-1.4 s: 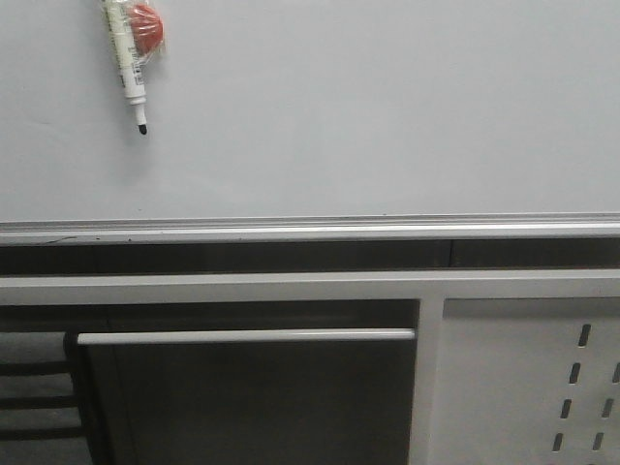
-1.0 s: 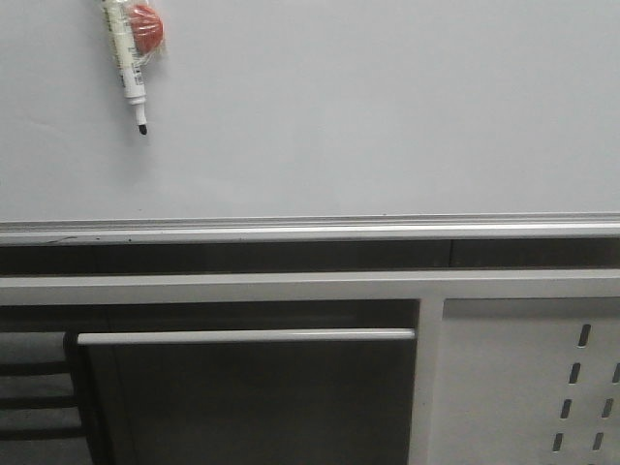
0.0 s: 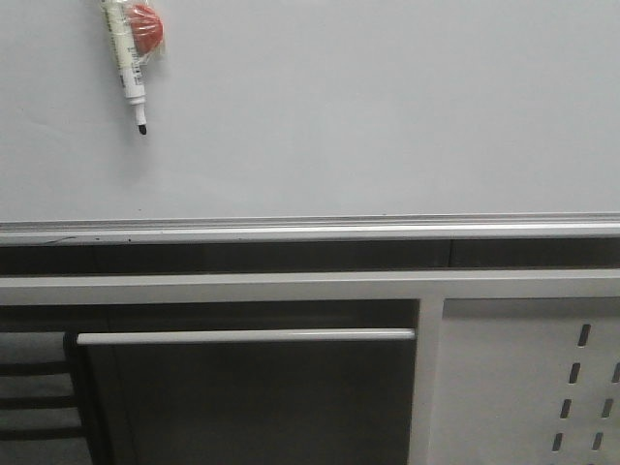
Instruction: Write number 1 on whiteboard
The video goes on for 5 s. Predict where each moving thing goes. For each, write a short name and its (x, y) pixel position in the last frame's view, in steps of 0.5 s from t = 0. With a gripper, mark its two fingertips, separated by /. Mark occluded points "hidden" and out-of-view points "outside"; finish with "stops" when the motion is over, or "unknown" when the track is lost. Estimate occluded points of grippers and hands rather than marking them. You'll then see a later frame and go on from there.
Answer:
white marker with red magnet: (130, 46) (130, 46) (130, 46) (130, 46) (130, 46) (130, 46) (130, 46) (141, 51) (227, 62) (351, 136) (370, 155)
robot's left gripper: outside outside outside outside outside (44, 27)/(73, 14) (107, 28)/(138, 24) (137, 35)/(148, 34) (215, 28)/(223, 26) (345, 145)/(354, 153) (360, 182)/(369, 191)

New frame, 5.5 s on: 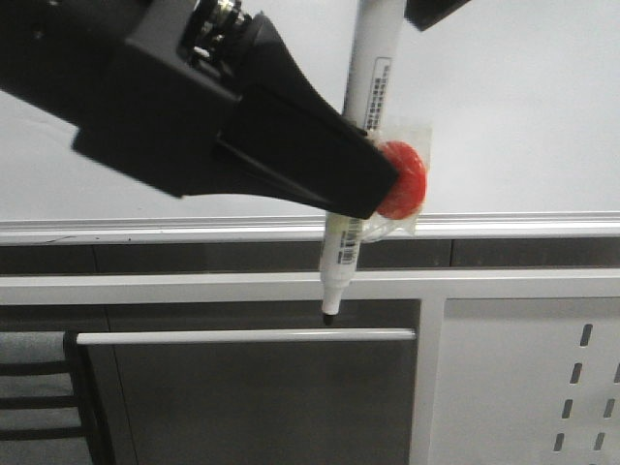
white marker with red magnet: (370, 155) (372, 163) (403, 130) (464, 66) (509, 51) (554, 37) (548, 12) (469, 5) (467, 4) (425, 5) (406, 6)
robot's left gripper: (359, 181)/(369, 189) (359, 184)/(369, 193) (304, 115)/(350, 131) outside outside outside stops

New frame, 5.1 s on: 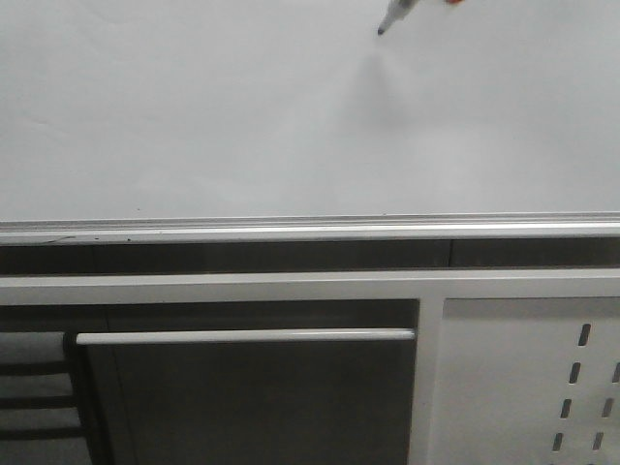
white marker with red magnet: (404, 6) (398, 74) (377, 60) (356, 42) (339, 51) (322, 60) (242, 49) (149, 25) (177, 29) (197, 39) (201, 41)
robot's left gripper: outside outside outside (248, 46)/(265, 28) (266, 72)/(287, 69) (295, 94)/(303, 94) (252, 44)/(260, 43) (120, 11)/(131, 10) (175, 10)/(186, 11) (194, 25)/(204, 26) (194, 29)/(208, 31)

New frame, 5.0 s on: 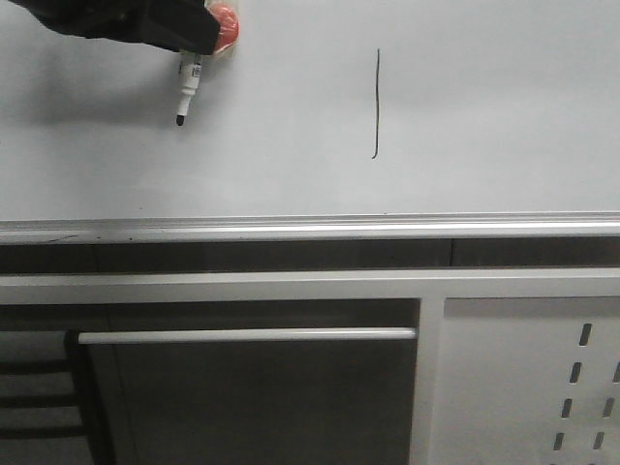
robot's left gripper: (194, 29)/(208, 31) (194, 30)/(207, 31) (185, 33)/(212, 36) outside/(190, 1) outside stops

